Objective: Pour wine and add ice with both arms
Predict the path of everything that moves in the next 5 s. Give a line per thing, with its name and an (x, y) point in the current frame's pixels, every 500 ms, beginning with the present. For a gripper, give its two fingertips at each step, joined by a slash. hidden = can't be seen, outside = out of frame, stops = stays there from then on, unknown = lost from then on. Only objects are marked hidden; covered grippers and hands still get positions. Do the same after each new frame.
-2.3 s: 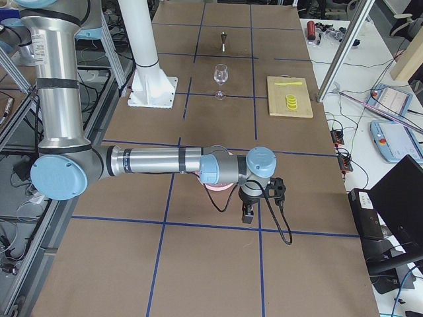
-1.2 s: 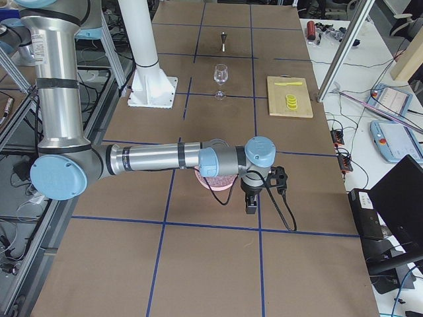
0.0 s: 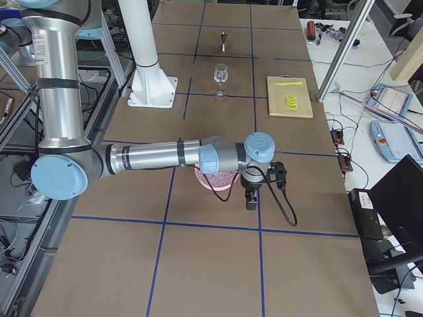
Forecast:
robot's left gripper: outside/(244, 0) (245, 12)/(240, 16) (233, 24)/(227, 28) (227, 26)/(219, 29) (225, 27)/(218, 31) (223, 31)/(215, 35) (222, 32)/(216, 37) (221, 34)/(216, 39) (221, 36)/(216, 42) (222, 38)/(218, 45) (223, 39)/(220, 46)

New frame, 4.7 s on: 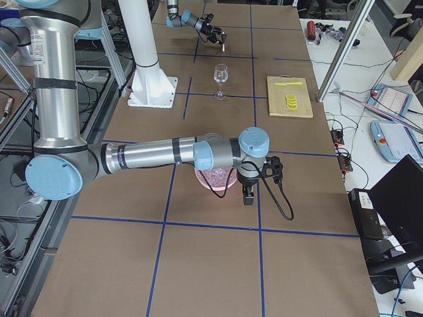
steel jigger: (223, 42) (223, 42) (223, 42) (223, 42) (223, 42) (223, 42) (223, 44) (222, 49) (221, 54) stops
robot's left gripper: (223, 38)/(219, 45) (223, 40)/(220, 46) (223, 41)/(221, 47) (224, 42)/(222, 47) (224, 43)/(222, 46) (224, 44)/(223, 46) (223, 44)/(223, 45) (221, 49)/(220, 51) (220, 59)/(218, 61) (223, 65)/(221, 66) (224, 65)/(222, 66)

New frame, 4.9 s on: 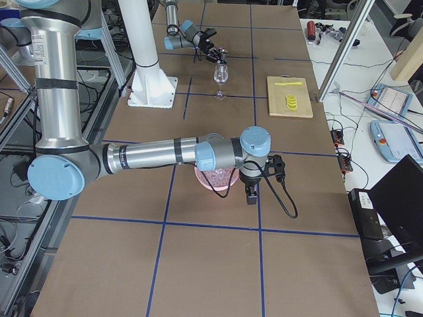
robot's left gripper: (224, 65)/(222, 66) (228, 64)/(226, 66) (230, 61)/(227, 64) (230, 62)/(227, 65) (229, 62)/(227, 65) (229, 62)/(226, 64) (230, 61)/(227, 63) (229, 61)/(227, 63) (230, 61)/(227, 62) (231, 58)/(229, 60) (231, 56)/(229, 59)

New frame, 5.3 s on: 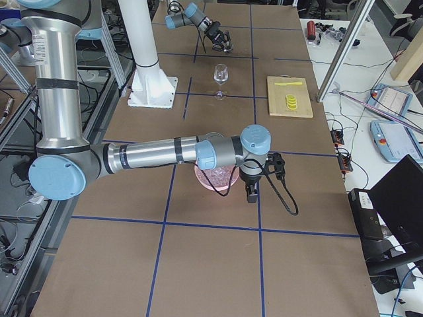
steel jigger: (227, 47) (226, 41) (224, 36) (225, 34) (226, 36) (227, 38) (226, 41) stops
robot's left gripper: (230, 52)/(228, 55) (225, 41)/(224, 43) (224, 39)/(223, 41) (224, 37)/(223, 39) (226, 39)/(225, 41) (226, 42)/(225, 44) (226, 44)/(225, 45) (226, 45)/(225, 47) (225, 45)/(224, 47) (225, 45)/(224, 48) (224, 44)/(221, 49)

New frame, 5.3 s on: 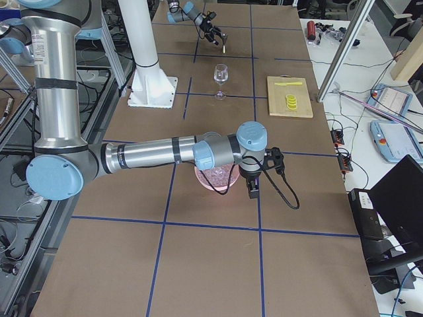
robot's left gripper: (221, 41)/(216, 46) (215, 38)/(208, 43) (216, 26)/(209, 32) (218, 21)/(212, 27) (218, 20)/(213, 26) stops
robot's right gripper: (247, 173)/(251, 194) (246, 169)/(252, 189) (241, 155)/(245, 173) (231, 147)/(228, 165) (221, 160)/(214, 177) (221, 162)/(214, 174) (221, 162)/(215, 173) (219, 165)/(215, 172) (220, 164)/(213, 175) (222, 165)/(215, 176) (223, 166)/(217, 176)

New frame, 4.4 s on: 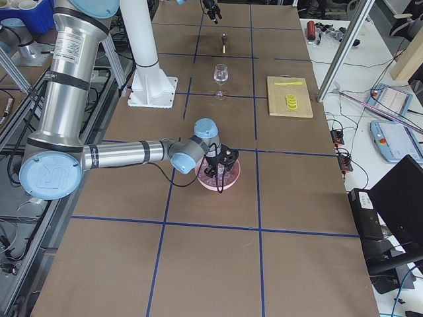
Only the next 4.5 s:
clear ice cube: (211, 174) (211, 174) (211, 174) (215, 161) (222, 138) (225, 114) (223, 90) (220, 66) (220, 67) (221, 71)
robot's right gripper: (222, 165)/(215, 176) (223, 165)/(217, 176) (223, 167)/(218, 175) (224, 165)/(220, 171) (230, 143)/(227, 149) (235, 98)/(233, 104) (221, 64)/(218, 69) (220, 59)/(218, 63) (221, 59)/(218, 65) (227, 58)/(221, 69)

